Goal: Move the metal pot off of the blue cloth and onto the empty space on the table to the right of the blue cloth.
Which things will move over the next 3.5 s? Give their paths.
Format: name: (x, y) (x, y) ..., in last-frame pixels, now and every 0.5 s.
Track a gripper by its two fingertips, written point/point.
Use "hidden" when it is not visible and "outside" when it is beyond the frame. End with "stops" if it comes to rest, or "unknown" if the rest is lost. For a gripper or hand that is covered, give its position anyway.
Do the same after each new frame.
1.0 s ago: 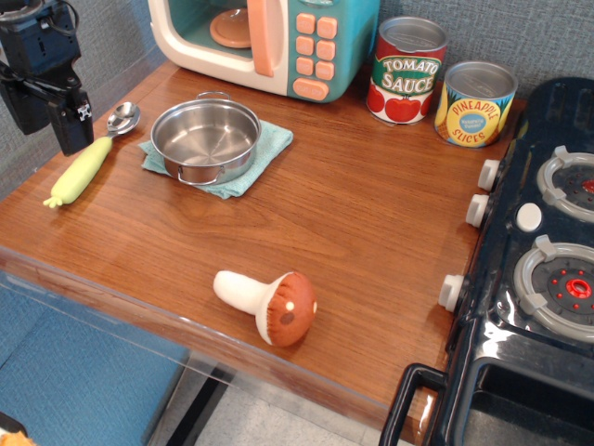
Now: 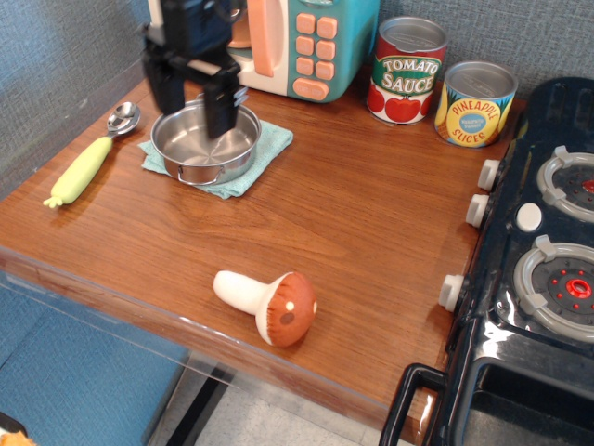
metal pot: (206, 140) (206, 140) (208, 139) (223, 139) (280, 152) (331, 173) (343, 178) (345, 179)
black robot gripper: (171, 111)/(220, 134) (216, 134)/(267, 157) (237, 150)/(267, 164) (256, 157)/(268, 164) (311, 168)/(322, 174) (360, 196)/(372, 204) (339, 178)/(373, 200) (308, 155)/(364, 190)

